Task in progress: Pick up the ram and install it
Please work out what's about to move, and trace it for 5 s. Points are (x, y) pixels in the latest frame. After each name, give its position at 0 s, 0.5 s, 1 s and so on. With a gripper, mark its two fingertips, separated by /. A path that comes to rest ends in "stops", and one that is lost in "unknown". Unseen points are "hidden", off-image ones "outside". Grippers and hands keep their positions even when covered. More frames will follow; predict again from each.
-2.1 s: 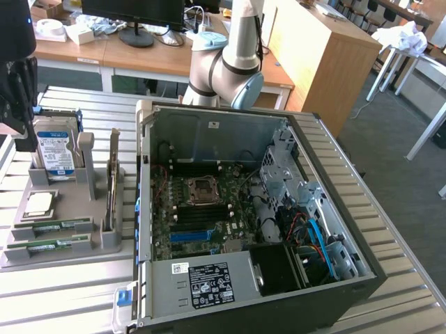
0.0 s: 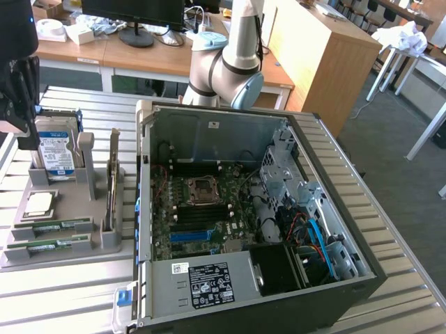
black two-finger gripper: (29, 148)/(34, 134) (29, 148)/(35, 134) (29, 148)/(35, 134) (29, 148)/(35, 134) (28, 150)/(35, 135) (26, 154)/(35, 138) (27, 154)/(35, 139) (28, 158)/(36, 143) (29, 162)/(37, 147) (31, 167)/(39, 152) (33, 172)/(40, 157)

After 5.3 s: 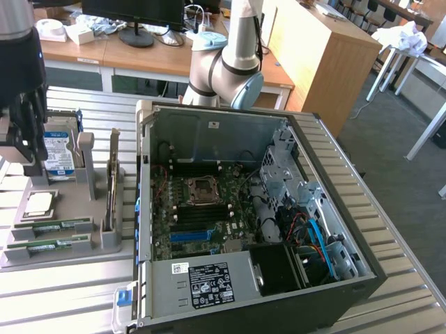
black two-finger gripper: (33, 175)/(40, 159) (35, 178)/(42, 163) (36, 182)/(43, 166) (37, 185)/(44, 169) (38, 189)/(44, 172) (39, 192)/(45, 175) (40, 195)/(46, 178) (41, 197)/(47, 181) (41, 199)/(47, 182) stops

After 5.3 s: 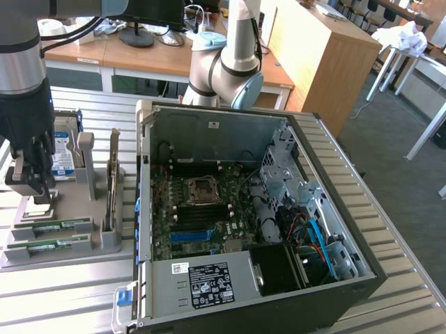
black two-finger gripper: (43, 203)/(48, 186) (44, 206)/(49, 190) (45, 210)/(50, 193) (46, 213)/(51, 196) (46, 216)/(51, 198) (47, 218)/(52, 200) (47, 218)/(52, 201) (47, 219)/(52, 202) (46, 221)/(51, 204) (45, 223)/(51, 205) (45, 224)/(50, 207)

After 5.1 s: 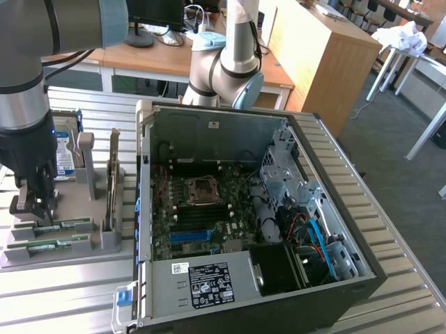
black two-finger gripper: (45, 225)/(50, 207) (45, 226)/(51, 209) (46, 228)/(51, 211) (47, 231)/(52, 214) (48, 233)/(52, 216) (48, 236)/(53, 218) (49, 238)/(53, 220) (48, 239)/(53, 221) (48, 239)/(53, 222) (48, 241)/(53, 224) (49, 244)/(54, 225)

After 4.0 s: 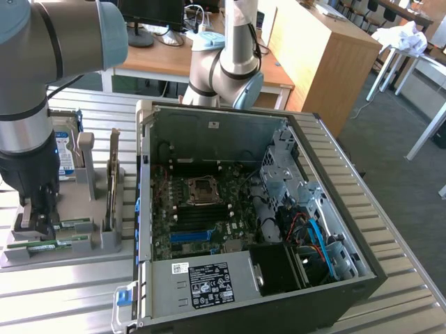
black two-finger gripper: (48, 239)/(53, 222) (48, 241)/(53, 224) (49, 244)/(54, 225) (50, 245)/(54, 228) (51, 246)/(55, 228) (52, 246)/(56, 229) (55, 246)/(59, 229) (58, 247)/(62, 230) stops

